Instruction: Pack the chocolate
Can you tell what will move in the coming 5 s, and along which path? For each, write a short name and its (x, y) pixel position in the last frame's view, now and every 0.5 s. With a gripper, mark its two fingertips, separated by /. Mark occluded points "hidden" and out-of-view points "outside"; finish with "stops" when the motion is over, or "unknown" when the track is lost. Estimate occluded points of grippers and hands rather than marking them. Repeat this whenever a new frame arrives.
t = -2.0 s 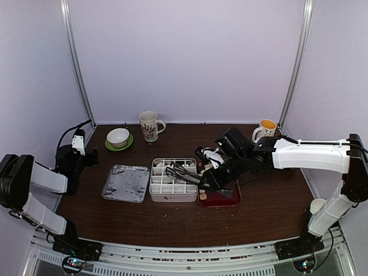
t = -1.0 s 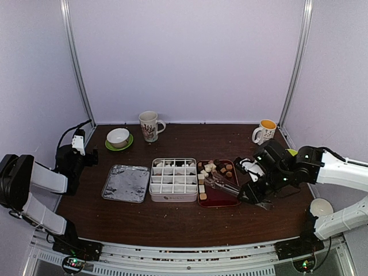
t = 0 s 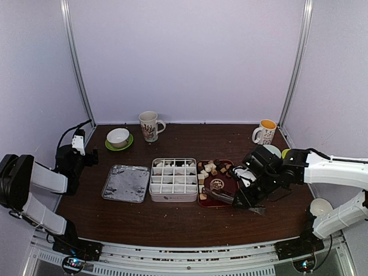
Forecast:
metal tongs: (232, 201) (232, 197) (233, 193) (234, 192) (233, 194) (233, 192) (233, 189) (234, 187) (235, 186) (235, 186) (226, 184)
white chocolate piece: (202, 189) (206, 186) (210, 184) (212, 182) (213, 181) (212, 179) (211, 176) (211, 174) (211, 173) (211, 172) (199, 171)
robot's right gripper: (233, 206)/(240, 202) (229, 206)/(236, 201) (239, 197)/(246, 193) (236, 199)/(245, 194) (236, 200)/(241, 196) (235, 197)/(239, 195) (236, 193)/(240, 191) (237, 193)/(240, 191) (237, 192)/(240, 190) (237, 191)/(240, 189) (231, 192)/(234, 190)

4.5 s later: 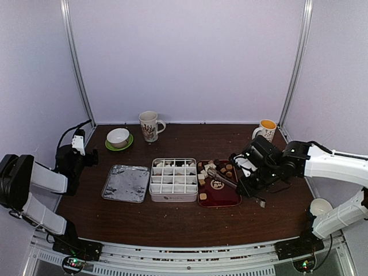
metal tongs: (235, 186) (226, 184) (205, 184) (190, 187) (183, 187) (182, 186) (182, 184) (186, 179) (207, 179) (225, 182) (231, 187)
white chocolate piece: (211, 172) (198, 171) (177, 173) (162, 177) (156, 178) (157, 182) stops
robot's right gripper: (237, 191)/(240, 189) (230, 191)/(232, 190) (207, 191)/(210, 189) (192, 193)/(195, 191) (186, 192)/(189, 190) (184, 192)/(189, 189) (184, 192)/(189, 189) (187, 184)/(193, 181) (211, 186)/(215, 183) (227, 189)/(230, 186) (233, 193)/(237, 190)

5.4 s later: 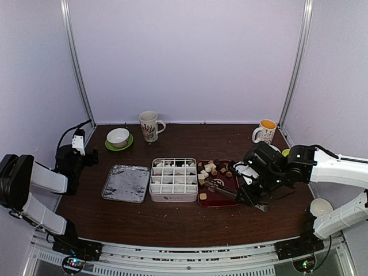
metal tongs: (234, 194) (237, 200) (237, 201) (236, 202) (231, 204) (231, 200) (235, 193) stops
square caramel chocolate: (203, 196) (203, 196) (203, 196) (203, 196) (203, 196) (207, 192) (212, 185) (212, 183) (214, 185) (218, 184) (215, 181)
robot's right gripper: (237, 200)/(241, 197) (240, 205)/(245, 201) (239, 206)/(244, 202) (238, 207)/(242, 204) (233, 207)/(236, 204) (233, 205)/(236, 203) (241, 195)/(247, 191) (239, 195)/(248, 189) (236, 198)/(246, 192) (240, 199)/(247, 195) (241, 197)/(246, 195)

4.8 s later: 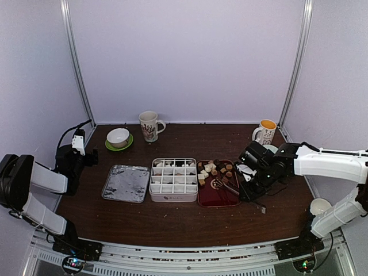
metal tongs: (239, 194) (235, 191) (230, 188) (225, 188) (223, 189) (223, 189) (224, 190) (223, 191) (222, 193) stops
square caramel chocolate: (219, 183) (211, 179) (202, 176) (196, 177) (194, 178) (193, 177) (194, 179) (193, 181) (192, 184) hidden hidden
robot's right gripper: (241, 198)/(246, 196) (240, 193)/(245, 191) (233, 193)/(237, 190) (229, 194)/(232, 192) (227, 194)/(230, 192) (228, 195)/(231, 192) (229, 196)/(232, 193) (228, 197)/(231, 195) (224, 200)/(228, 197) stops

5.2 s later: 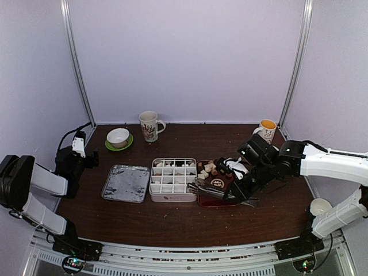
metal tongs: (221, 195) (227, 186) (233, 176) (240, 179) (246, 183) (247, 182) (249, 181) stops
robot's right gripper: (224, 200)/(229, 196) (225, 196)/(231, 191) (236, 183)/(243, 179) (246, 188)/(253, 185) (247, 189)/(255, 186) (248, 186)/(255, 182) (251, 183)/(258, 179) (249, 182)/(255, 178) (247, 185)/(252, 181) stops

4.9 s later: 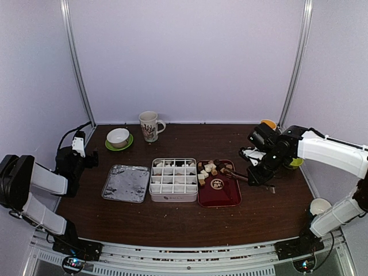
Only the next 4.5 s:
metal tongs: (248, 179) (241, 177) (238, 174) (240, 173) (244, 174) (246, 174) (249, 182) (247, 183) (246, 183) (248, 184)
round brown chocolate: (228, 172) (231, 177) (233, 181) stops
robot's right gripper: (250, 183)/(253, 181) (242, 179)/(245, 177) (239, 179)/(242, 178) (241, 177)/(247, 175) (244, 179)/(251, 177) (247, 178)/(253, 176) (249, 185)/(256, 183) (247, 188)/(254, 185) stops

